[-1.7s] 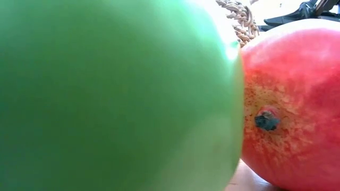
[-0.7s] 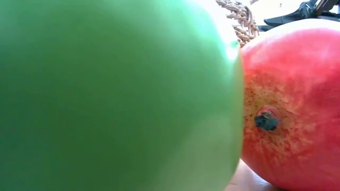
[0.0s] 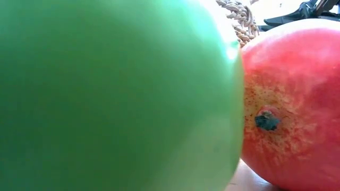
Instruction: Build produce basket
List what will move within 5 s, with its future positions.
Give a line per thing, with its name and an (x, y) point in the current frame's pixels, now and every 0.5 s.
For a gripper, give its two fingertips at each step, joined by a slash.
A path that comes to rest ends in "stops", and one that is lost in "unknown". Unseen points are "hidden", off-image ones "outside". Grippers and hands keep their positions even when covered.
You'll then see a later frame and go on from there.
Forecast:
robot's left gripper: outside outside outside outside outside (202, 32)/(219, 6) (175, 78)/(199, 62) (174, 81)/(199, 65) (177, 80)/(206, 56) (210, 21)/outside outside

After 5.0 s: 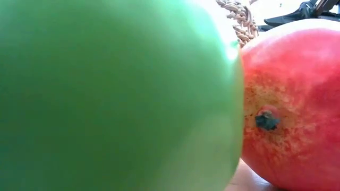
robot's left gripper: outside (92, 15)/outside outside outside outside outside outside outside outside outside outside

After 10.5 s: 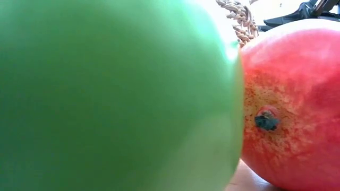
robot's left gripper: outside outside outside outside outside outside (196, 42)/(184, 52) (198, 43)/(193, 48) (192, 47)/(189, 49) (186, 33)/(185, 32) outside

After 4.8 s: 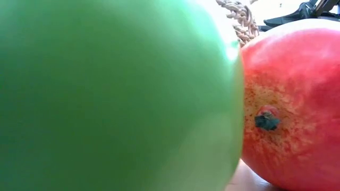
robot's left gripper: (186, 5)/outside outside outside outside outside outside outside outside outside outside outside

